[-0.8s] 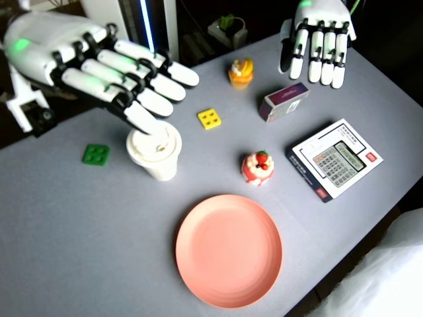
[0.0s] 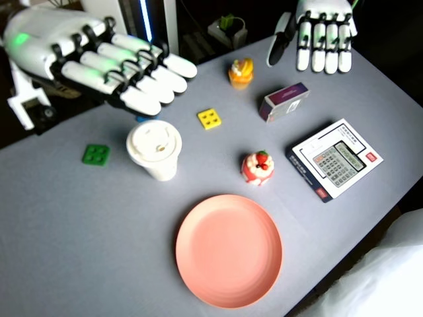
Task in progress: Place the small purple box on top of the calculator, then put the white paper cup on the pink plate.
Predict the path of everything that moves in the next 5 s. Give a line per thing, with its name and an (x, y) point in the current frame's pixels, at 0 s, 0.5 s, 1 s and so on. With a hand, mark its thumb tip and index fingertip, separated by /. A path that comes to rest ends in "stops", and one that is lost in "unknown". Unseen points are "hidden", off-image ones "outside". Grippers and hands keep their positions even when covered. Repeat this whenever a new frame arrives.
small purple box: (284, 102) (284, 102) (284, 102) (295, 101) (307, 100) (321, 108) (335, 127) (337, 140) (336, 147) stops
left robot hand: (161, 71)/(194, 72) (158, 76)/(192, 77) (155, 81)/(190, 81) (155, 83)/(190, 84) (155, 85)/(190, 86) (155, 87)/(191, 88) (155, 90)/(191, 92) (155, 91)/(191, 93) (155, 91)/(191, 93) (158, 95)/(192, 99) (159, 104)/(191, 115)
right robot hand: (270, 65)/(302, 70) (269, 76)/(295, 93) (268, 87)/(288, 116) (281, 88)/(299, 114) (294, 90)/(310, 112) (309, 101)/(325, 119) (321, 123)/(342, 138) (323, 128)/(351, 146) (316, 118)/(363, 140) (311, 104)/(364, 120) (309, 94)/(360, 101)

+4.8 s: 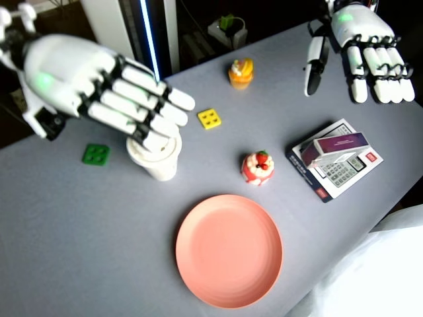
white paper cup: (155, 149) (154, 146) (153, 143) (173, 147) (212, 186) (225, 221) (228, 229) (230, 229) (232, 226) (232, 220) (233, 215)
left robot hand: (161, 99)/(193, 106) (157, 112)/(188, 129) (153, 125)/(184, 152) (170, 134)/(206, 160) (210, 175)/(254, 204) (221, 207)/(261, 252) (225, 210)/(268, 267) (232, 204)/(282, 272) (238, 191)/(286, 261) (243, 177)/(286, 251) (249, 163)/(287, 241)
right robot hand: (309, 94)/(360, 102) (309, 94)/(359, 100) (309, 93)/(358, 98) (310, 93)/(356, 98) (309, 92)/(356, 97) (306, 93)/(350, 100) (305, 94)/(350, 100) (303, 94)/(347, 100) (301, 94)/(346, 100) stops

